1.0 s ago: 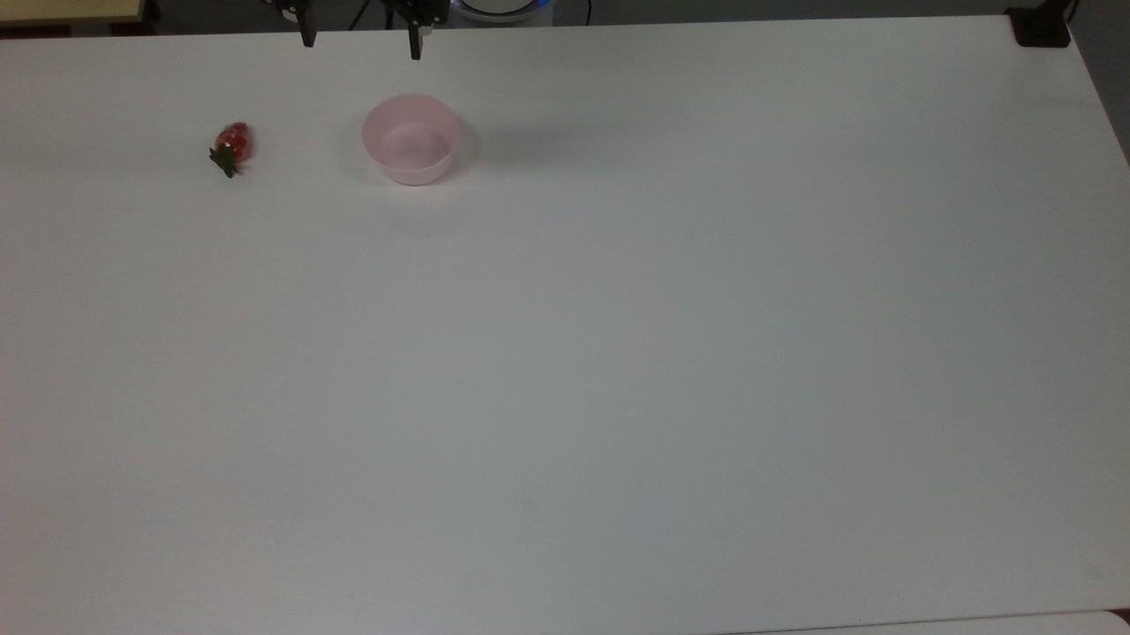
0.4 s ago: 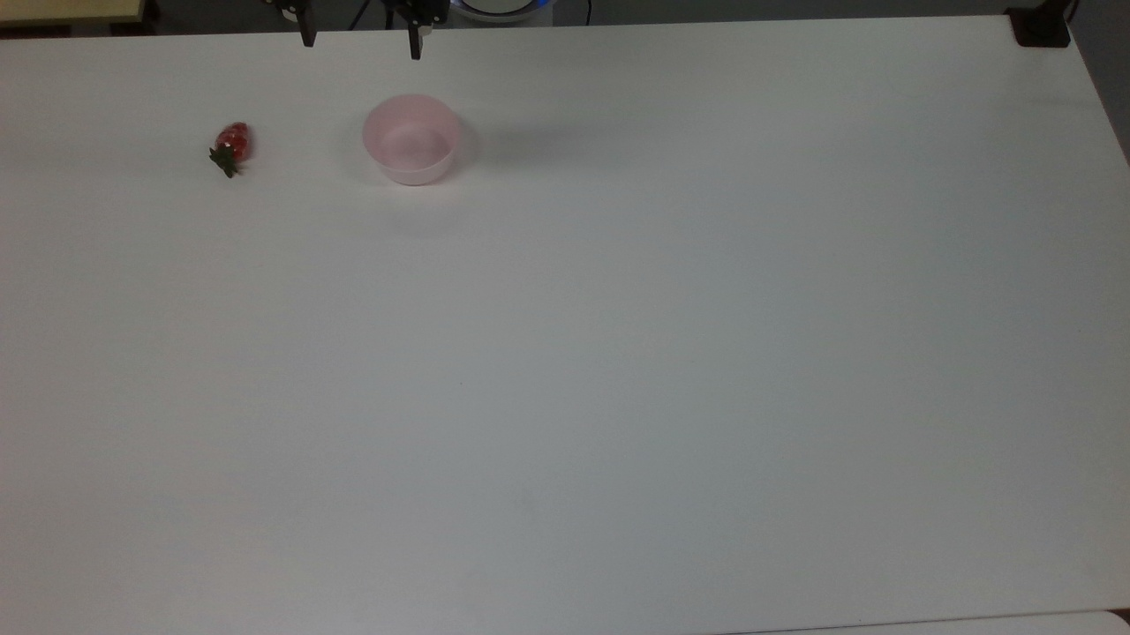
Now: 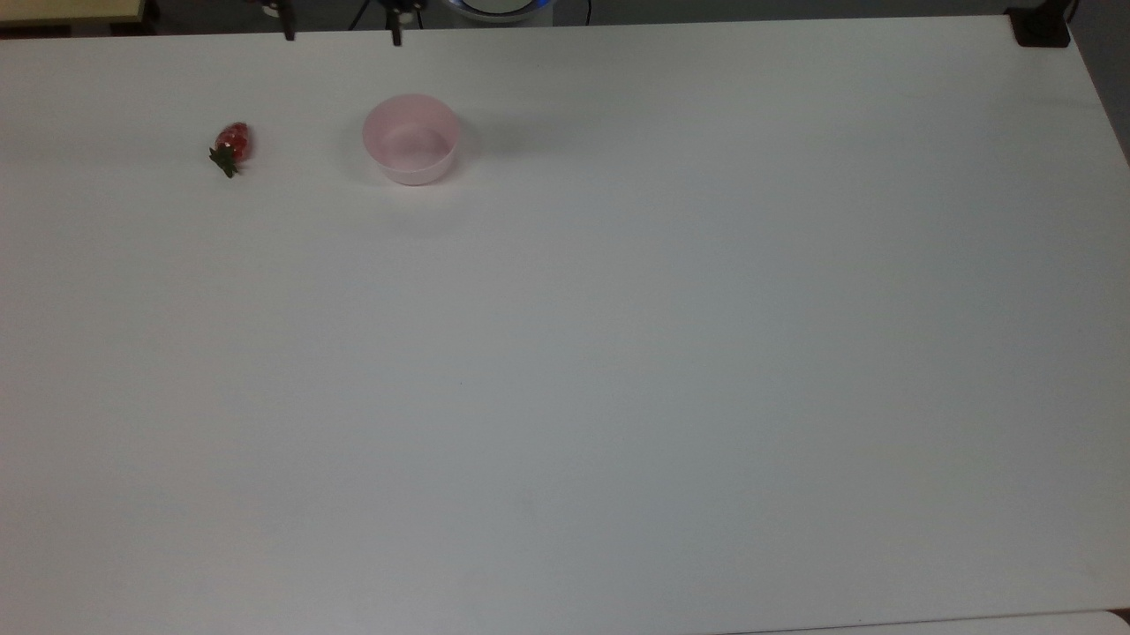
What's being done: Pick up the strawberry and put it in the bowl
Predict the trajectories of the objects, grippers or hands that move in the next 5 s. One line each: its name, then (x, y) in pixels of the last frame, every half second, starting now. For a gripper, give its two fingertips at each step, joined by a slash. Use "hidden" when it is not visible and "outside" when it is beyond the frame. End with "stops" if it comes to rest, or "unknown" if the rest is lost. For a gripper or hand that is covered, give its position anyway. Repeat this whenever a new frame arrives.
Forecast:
red strawberry: (231, 148) (231, 148) (231, 148) (231, 148) (231, 148) (236, 157) (291, 134) (387, 134) (393, 139) (402, 144) (404, 145)
black robot gripper: (290, 39)/(397, 46) (162, 37)/(256, 49) (148, 86)/(230, 98) (185, 113)/(256, 124) (210, 134)/(273, 141) (221, 143)/(257, 151) (275, 122)/(314, 127) (370, 125)/(409, 124) (368, 124)/(415, 116) (339, 92)/(417, 89) outside

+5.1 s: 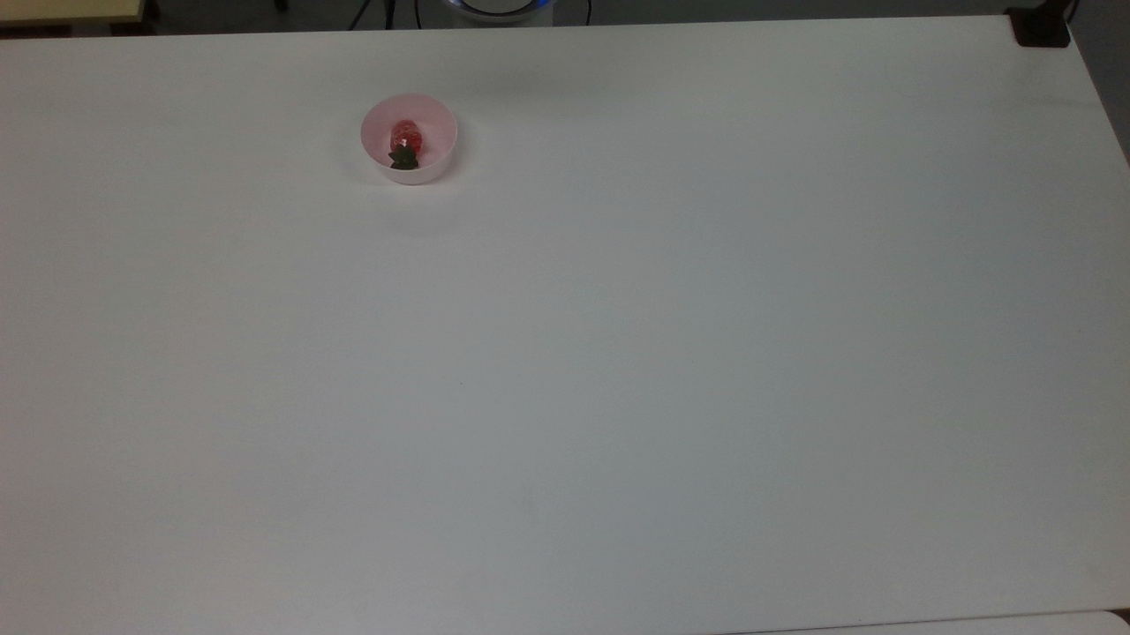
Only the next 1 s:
black robot gripper: outside (242, 18)/(344, 39) (245, 54)/(353, 71)

